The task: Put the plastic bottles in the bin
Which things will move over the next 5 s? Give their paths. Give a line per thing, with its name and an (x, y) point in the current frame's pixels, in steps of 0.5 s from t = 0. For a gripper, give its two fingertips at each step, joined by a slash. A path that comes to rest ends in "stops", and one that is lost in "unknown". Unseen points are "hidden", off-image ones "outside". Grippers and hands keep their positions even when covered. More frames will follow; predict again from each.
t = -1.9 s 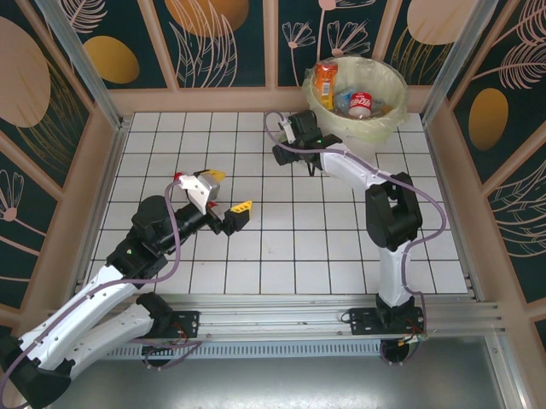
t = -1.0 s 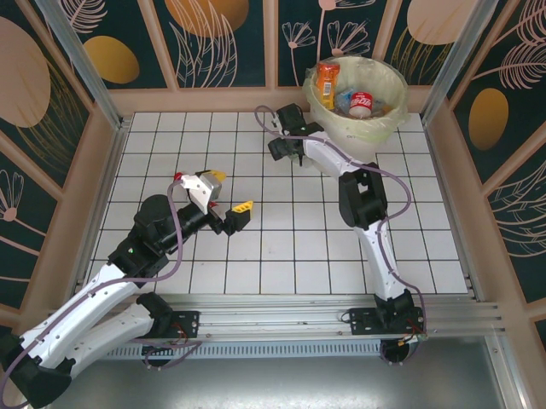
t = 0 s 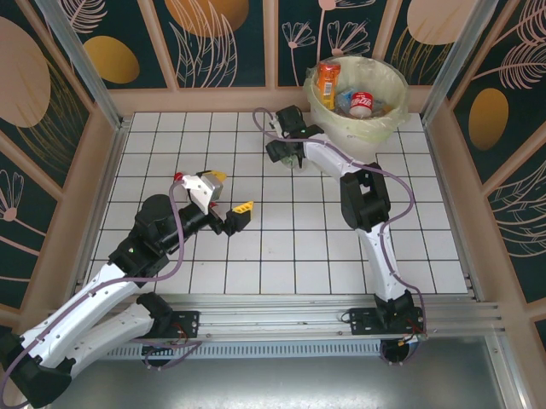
clear bottle with green label: (288, 153) (285, 155) (282, 158) (279, 154) (284, 132) (326, 85) (347, 70) (346, 85) (346, 91) stops
left gripper: (227, 176)/(253, 203) (227, 176)/(254, 204) (228, 176)/(254, 204) (227, 175)/(253, 203) (228, 175)/(254, 203) (234, 179)/(257, 209) (236, 180)/(258, 212) (234, 179)/(257, 210) (229, 176)/(253, 204) (206, 183)/(232, 202) (188, 199)/(215, 203)
right gripper: (279, 157)/(293, 147) (277, 158)/(291, 150) (275, 161)/(289, 152) (271, 157)/(286, 148) (275, 137)/(291, 127) (316, 91)/(335, 87) (337, 74)/(357, 73) (332, 78)/(361, 76) (333, 80)/(368, 74) (312, 124)/(341, 113) (286, 187)/(309, 172)

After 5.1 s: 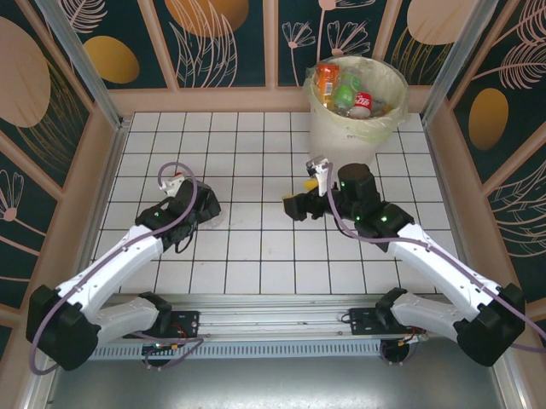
clear water bottle with red cap: (200, 201) (200, 201) (194, 199) (199, 198) (208, 195) (230, 192) (252, 188) (269, 184) (287, 179) (322, 156) (365, 100)
left gripper: (186, 203)/(213, 203) (183, 207)/(208, 197) (179, 193)/(200, 183) (189, 189)/(205, 182) (201, 185)/(213, 180) (224, 182)/(234, 176) (247, 179)/(255, 171) (258, 175)/(264, 167) (262, 170)/(269, 166) (251, 162)/(268, 180) (241, 169)/(258, 196)
right gripper: (283, 199)/(305, 183) (288, 210)/(308, 195) (287, 213)/(307, 199) (283, 216)/(304, 203) (279, 217)/(298, 206) (269, 212)/(282, 203) (259, 207)/(267, 199) (266, 204)/(272, 196) (281, 199)/(286, 191) (312, 177)/(322, 171) (348, 121)/(365, 115)

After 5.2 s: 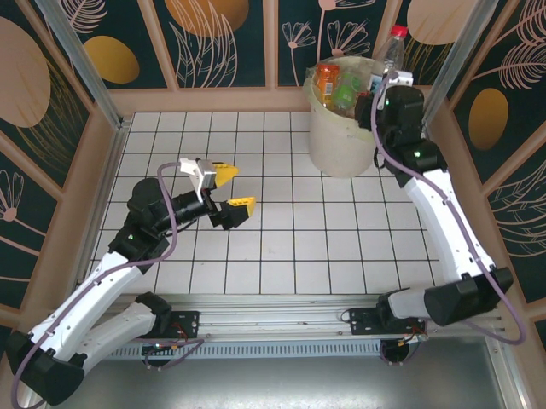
clear water bottle with red cap: (381, 77) (404, 58) (389, 67) (381, 82) stops
left gripper: (238, 170)/(255, 199) (237, 169)/(254, 199) (237, 169)/(255, 198) (237, 169)/(255, 197) (211, 162)/(239, 182) (181, 174)/(219, 181) (162, 187)/(203, 186) (147, 197)/(190, 191) (136, 202)/(180, 192) (135, 199)/(179, 188) (133, 197)/(177, 185)
right gripper: (363, 100)/(381, 94) (387, 77)/(408, 74) (375, 80)/(395, 80) (369, 81)/(403, 79) (372, 96)/(406, 92) (372, 146)/(411, 139) (368, 175)/(408, 172) (366, 187)/(407, 186) stops

